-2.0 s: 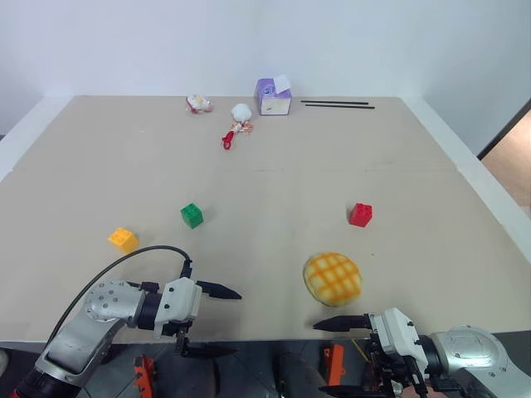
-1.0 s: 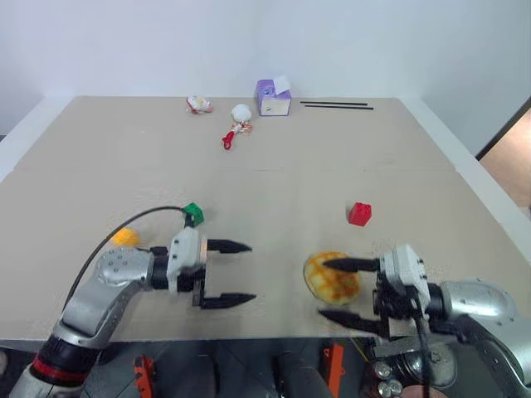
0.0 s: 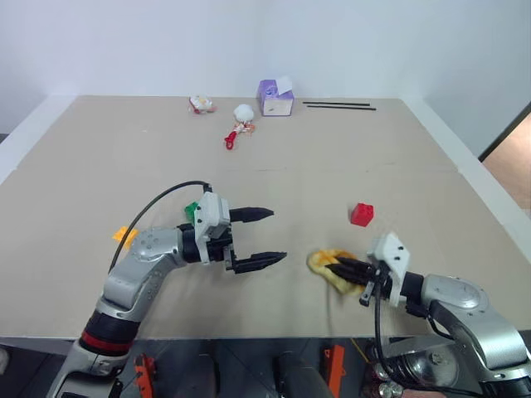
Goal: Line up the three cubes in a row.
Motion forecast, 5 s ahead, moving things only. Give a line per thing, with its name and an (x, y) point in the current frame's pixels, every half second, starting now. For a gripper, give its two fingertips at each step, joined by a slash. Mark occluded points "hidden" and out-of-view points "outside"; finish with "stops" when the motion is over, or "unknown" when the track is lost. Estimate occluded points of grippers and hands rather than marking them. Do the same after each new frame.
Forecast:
round bread bun: (338, 272) (435, 187) (464, 235) stops
red cube: (362, 215) (362, 215) (362, 215) (363, 214) (365, 214) (369, 212) (329, 233) (314, 260) (313, 267) stops
left gripper: (275, 213)/(288, 254) (315, 187)/(334, 224) (345, 182)/(368, 221) (334, 180)/(357, 217) (317, 180)/(340, 214) (304, 178)/(327, 211) (272, 201)/(286, 238) (264, 220)/(273, 261) (262, 227)/(270, 270) (261, 229)/(270, 271) (212, 199)/(231, 230)
right gripper: (334, 257)/(324, 265) (425, 172)/(424, 182) (456, 216)/(452, 226) (421, 210)/(448, 217) (384, 209)/(409, 212) (358, 209)/(380, 207) (319, 226)/(318, 240) (302, 253)/(303, 271) (297, 257)/(304, 283) (293, 253)/(304, 289) (279, 211)/(280, 248)

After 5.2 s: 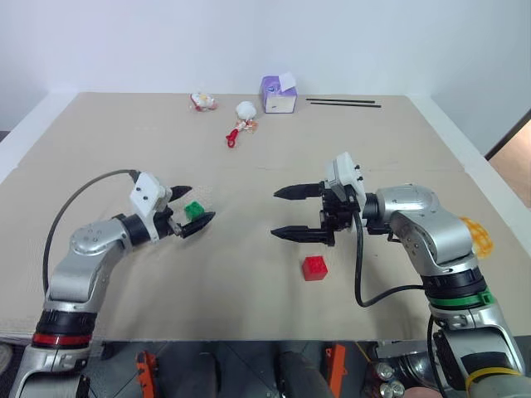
green cube: (192, 216) (193, 215) (195, 215) (222, 233) (247, 256) (263, 270) stops
left gripper: (192, 187)/(216, 213) (190, 194)/(211, 213) (189, 203)/(208, 218) (218, 224)/(232, 241) (247, 246)/(257, 266) (265, 259)/(272, 282) (267, 260)/(273, 283) (274, 249)/(278, 286) (200, 218)/(216, 247) (123, 194)/(151, 213) (120, 216)/(147, 233)
right gripper: (273, 195)/(270, 231) (272, 191)/(268, 229) (272, 189)/(267, 228) (283, 208)/(284, 251) (292, 220)/(295, 265) (298, 227)/(301, 273) (300, 226)/(302, 273) (300, 225)/(302, 271) (277, 208)/(276, 253) (255, 192)/(251, 235) (256, 192)/(252, 236)

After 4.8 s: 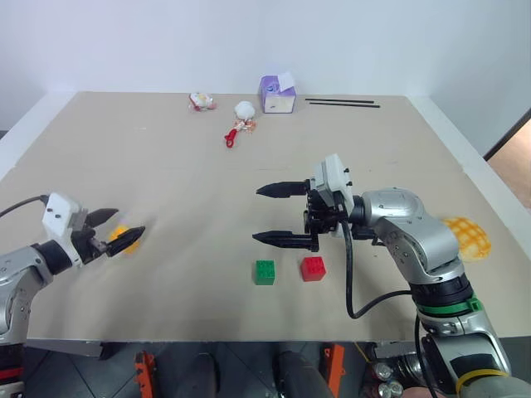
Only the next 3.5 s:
yellow cube: (124, 240) (124, 240) (124, 238) (188, 247) (222, 271) stops
left gripper: (119, 210)/(145, 227) (123, 226)/(150, 243) (123, 228)/(143, 236) (198, 238)/(205, 252) (236, 265)/(237, 282) (236, 263)/(237, 285) (235, 241)/(240, 276) (225, 179)/(242, 206)
right gripper: (256, 192)/(251, 236) (256, 192)/(252, 235) (256, 192)/(253, 235) (277, 203)/(278, 248) (292, 218)/(295, 264) (294, 219)/(296, 265) (298, 209)/(298, 253) (314, 168)/(300, 206)

